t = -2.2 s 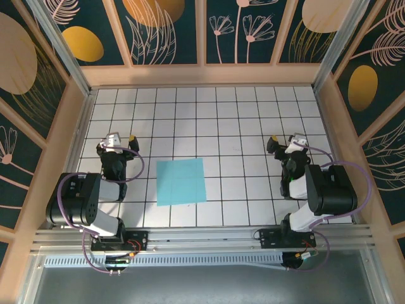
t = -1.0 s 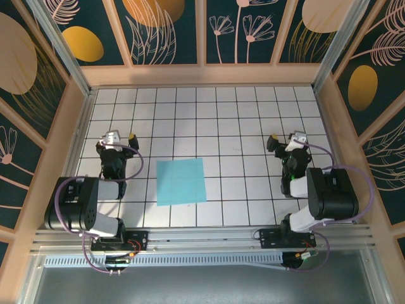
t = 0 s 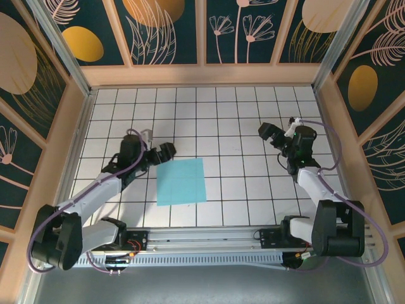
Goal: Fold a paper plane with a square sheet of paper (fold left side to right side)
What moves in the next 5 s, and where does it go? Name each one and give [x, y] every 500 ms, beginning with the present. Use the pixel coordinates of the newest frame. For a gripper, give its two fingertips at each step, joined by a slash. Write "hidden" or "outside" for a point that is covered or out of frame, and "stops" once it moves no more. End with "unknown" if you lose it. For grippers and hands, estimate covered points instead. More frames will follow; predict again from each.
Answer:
light blue paper sheet: [181, 181] [183, 180] [191, 172] [200, 163] [201, 161] [201, 161] [201, 161] [201, 160] [201, 159] stops
robot's left gripper: [158, 153]/[173, 148] [183, 174]/[196, 170] [194, 166]/[206, 162] [204, 154]/[216, 151] [202, 151]/[214, 149] [185, 170]/[194, 167] [185, 172]/[192, 169] [185, 171]/[192, 169] [185, 170]/[192, 168] [186, 169]/[193, 167] [186, 168]/[195, 165]
robot's right gripper: [262, 126]/[277, 134] [252, 126]/[268, 133] [253, 127]/[269, 134] [253, 128]/[270, 136] [250, 126]/[267, 132] [222, 133]/[240, 134] [208, 143]/[225, 141] [204, 147]/[222, 144] [203, 150]/[219, 146] [203, 153]/[215, 150] [201, 156]/[208, 154]

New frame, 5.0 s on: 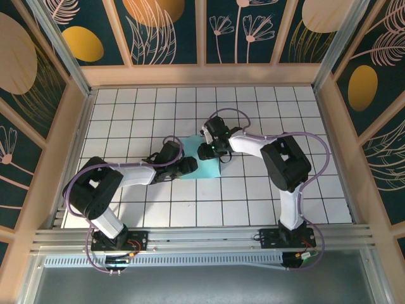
light blue paper sheet: [199, 157] [205, 145] [211, 133] [215, 123] [210, 123] [205, 127] [203, 145] [200, 160] [200, 161] [203, 161] [207, 160]
robot's left gripper: [186, 168]/[195, 165] [167, 156]/[179, 150] [172, 141]/[180, 141] [181, 125]/[186, 132] [194, 125]/[195, 130] [192, 129]/[192, 129] [188, 162]/[188, 162] [187, 164]/[187, 164] [184, 164]/[191, 161] [194, 158]/[203, 156] [200, 164]/[209, 162]
robot's right gripper: [201, 156]/[208, 154] [211, 143]/[215, 144] [219, 129]/[222, 129] [214, 125]/[214, 124] [210, 124]/[210, 122] [216, 118]/[221, 116] [225, 133]/[231, 134] [220, 149]/[220, 149] [220, 156]/[220, 157] stops

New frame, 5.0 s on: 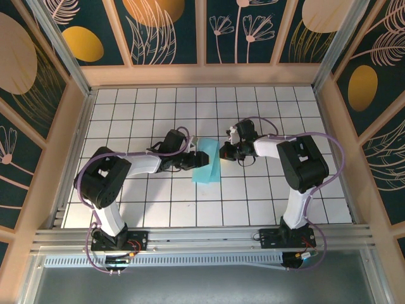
robot's left gripper: [200, 164]/[209, 162] [201, 162]/[207, 161] [203, 161]/[205, 160] [203, 161]/[205, 160] [201, 159]/[206, 158] [193, 152]/[202, 150] [194, 157]/[203, 155] [196, 158]/[205, 156] stops
robot's right gripper: [220, 156]/[220, 156] [220, 154]/[220, 154] [216, 149]/[222, 151] [211, 151]/[216, 153] [213, 154]/[213, 154] [215, 156]/[215, 156] [215, 157]/[215, 157] [215, 157]/[216, 157] [216, 158]/[216, 158] [217, 158]/[217, 158] [217, 153]/[222, 155]

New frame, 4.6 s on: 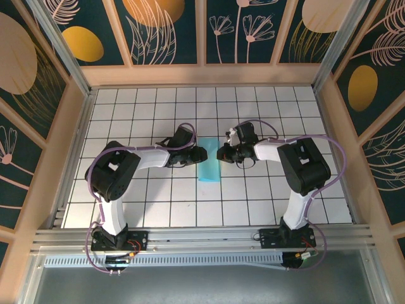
robot's right gripper: [216, 158]/[217, 158] [218, 150]/[225, 152] [228, 145]/[236, 147] [230, 143]/[239, 146] [230, 144]/[239, 147] [231, 145]/[239, 148] [230, 145]/[239, 148] [228, 146]/[237, 149] [227, 147]/[236, 150] [222, 156]/[222, 156] [217, 161]/[218, 161]

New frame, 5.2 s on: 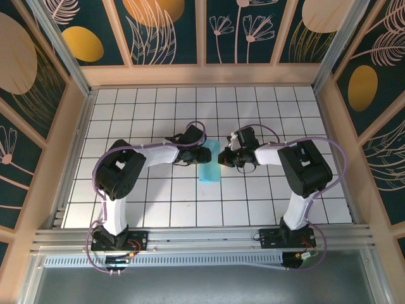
robot's left gripper: [198, 159]/[207, 158] [192, 154]/[203, 153] [206, 156]/[207, 156] [202, 162]/[203, 162] [199, 163]/[200, 163] [194, 161]/[195, 161] [206, 161]/[206, 161] stops
robot's right gripper: [218, 162]/[218, 162] [218, 162]/[218, 162] [218, 162]/[218, 162] [217, 161]/[217, 162] [217, 161]/[218, 161] [217, 161]/[218, 161] [217, 161]/[218, 161] [217, 161]/[217, 161] [217, 158]/[217, 158] [209, 153]/[209, 153] [207, 155]/[207, 155]

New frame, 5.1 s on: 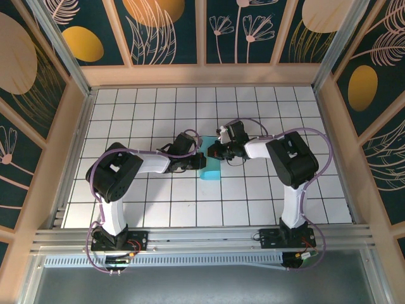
robot's left gripper: [205, 163]/[205, 163] [204, 165]/[204, 165] [200, 174]/[201, 174] [197, 174]/[197, 174] [205, 169]/[205, 169] [206, 173]/[206, 173] [203, 181]/[203, 181] [201, 166]/[201, 166] stops
robot's right gripper: [207, 155]/[207, 155] [208, 155]/[208, 155] [207, 155]/[207, 155] [207, 155]/[207, 155] [207, 155]/[207, 155] [207, 155]/[207, 155] [207, 155]/[207, 155] [207, 155]/[207, 155] [207, 155]/[207, 155] [208, 151]/[208, 151] [212, 166]/[212, 166]

